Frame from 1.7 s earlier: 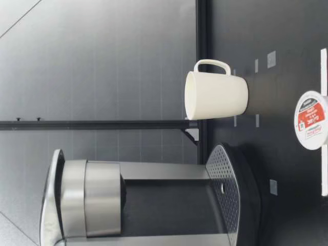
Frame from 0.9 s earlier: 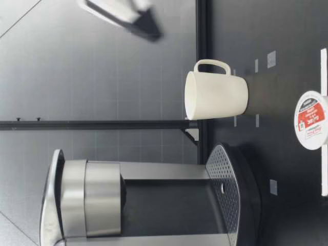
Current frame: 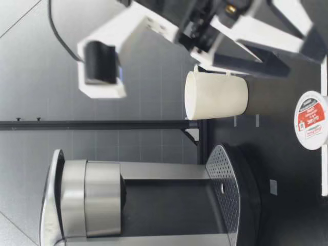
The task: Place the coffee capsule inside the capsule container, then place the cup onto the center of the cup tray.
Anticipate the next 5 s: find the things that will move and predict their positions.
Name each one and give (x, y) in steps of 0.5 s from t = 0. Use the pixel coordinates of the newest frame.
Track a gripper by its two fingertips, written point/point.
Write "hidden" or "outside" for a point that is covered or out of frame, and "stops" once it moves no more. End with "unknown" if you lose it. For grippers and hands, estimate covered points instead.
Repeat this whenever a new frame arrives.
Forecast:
white coffee capsule with red label: (316, 121) (316, 121) (316, 121) (303, 125) (270, 118) (237, 87) (228, 72) (226, 68) (223, 69) stops
silver coffee machine lid with handle: (64, 199) (64, 199) (64, 199) (64, 199) (64, 199) (64, 199) (64, 199) (64, 199) (64, 199) (63, 199) (51, 201)
right gripper: (324, 58)/(288, 71) (327, 93)/(301, 100) (327, 120)/(311, 122) (312, 132)/(296, 132) (272, 124)/(254, 124) (232, 92)/(219, 94) (221, 73)/(209, 79) (219, 69)/(207, 75) (216, 71)/(204, 77) stops
left gripper: outside outside outside outside outside (61, 204)/(59, 202) (67, 188)/(63, 187) (72, 182)/(67, 181) (76, 183)/(71, 182) (68, 181)/(63, 181) (42, 187)/(37, 187)

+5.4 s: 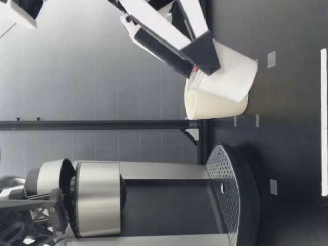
white coffee capsule with red label: (222, 70) (214, 78) (206, 85) (155, 97) (39, 117) (16, 133) (26, 148) (44, 163) (51, 169) (60, 173) (63, 174)
silver coffee machine lid with handle: (42, 202) (35, 204) (29, 206) (25, 207) stops
silver capsule holder: (99, 199) (96, 195) (93, 192) (91, 190) stops
right gripper: (215, 72)/(203, 78) (206, 78)/(195, 83) (197, 85)/(187, 89) (141, 97)/(139, 97) (15, 118)/(34, 110) (3, 133)/(10, 126) (15, 151)/(20, 143) (33, 170)/(38, 160) (42, 176)/(46, 166) (55, 184)/(57, 173) (50, 182)/(53, 171)

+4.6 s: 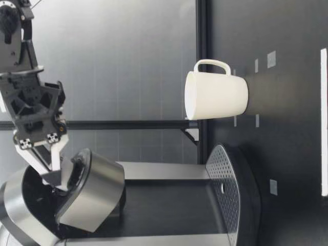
white coffee capsule with red label: (61, 173) (64, 175) (66, 176) (69, 178) (69, 178) (69, 178) (69, 179) (70, 182) hidden hidden hidden
silver coffee machine lid with handle: (25, 207) (25, 207) (25, 207) (25, 207) (25, 207) (25, 207) (27, 206) (36, 204) (48, 202) (55, 200) (62, 199)
silver capsule holder: (91, 190) (91, 190) (91, 190) (91, 190) (91, 190) (91, 190) (92, 191) (96, 195) (100, 199) stops
right gripper: (57, 186)/(60, 174) (49, 181)/(52, 170) (40, 176)/(43, 167) (31, 172)/(35, 163) (12, 146)/(14, 139) (0, 129)/(1, 124) (0, 126)/(0, 122) (0, 125)/(0, 121) (0, 124)/(0, 120) (0, 121)/(0, 117) (0, 114)/(0, 110)
left gripper: outside outside outside outside outside outside outside outside (7, 215)/(3, 213) (17, 199)/(14, 197) (24, 188)/(21, 186)

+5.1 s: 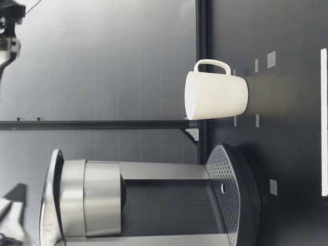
cream mug: (216, 93) (216, 93) (216, 93) (216, 93) (216, 93) (216, 93) (216, 93) (213, 93) (211, 93) (199, 124) (190, 151)
right gripper: (0, 113)/(0, 109) (35, 91)/(33, 89) (93, 59)/(84, 61) (147, 61)/(140, 68) (183, 66)/(173, 71) (204, 67)/(194, 71) (209, 69)/(204, 71) (207, 70)/(204, 71) (205, 70)/(202, 71) (195, 101)/(192, 101) (188, 128)/(186, 129)

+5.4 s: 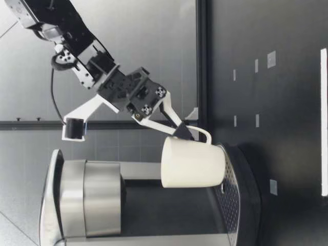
cream mug: (193, 161) (194, 167) (195, 173) (197, 179) stops
right gripper: (191, 138)/(190, 139) (190, 144)/(189, 144) (189, 150)/(188, 149) (188, 156)/(188, 155) (187, 143)/(192, 146) (173, 124)/(178, 126) (152, 109)/(154, 107) (152, 112)/(153, 110) (153, 111)/(155, 109) (155, 110)/(156, 108) (155, 109)/(157, 108)
left gripper: outside outside outside outside outside outside (22, 211)/(19, 209) (36, 200)/(33, 197) (38, 199)/(36, 196) (41, 198)/(38, 195) (41, 192)/(38, 189)

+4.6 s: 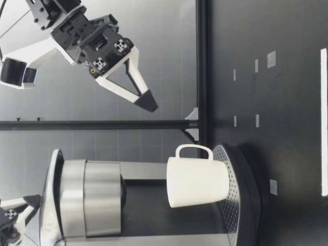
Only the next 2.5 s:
left gripper: (41, 198)/(39, 195) (41, 191)/(38, 188) (40, 183)/(37, 180) (42, 183)/(40, 180) stops

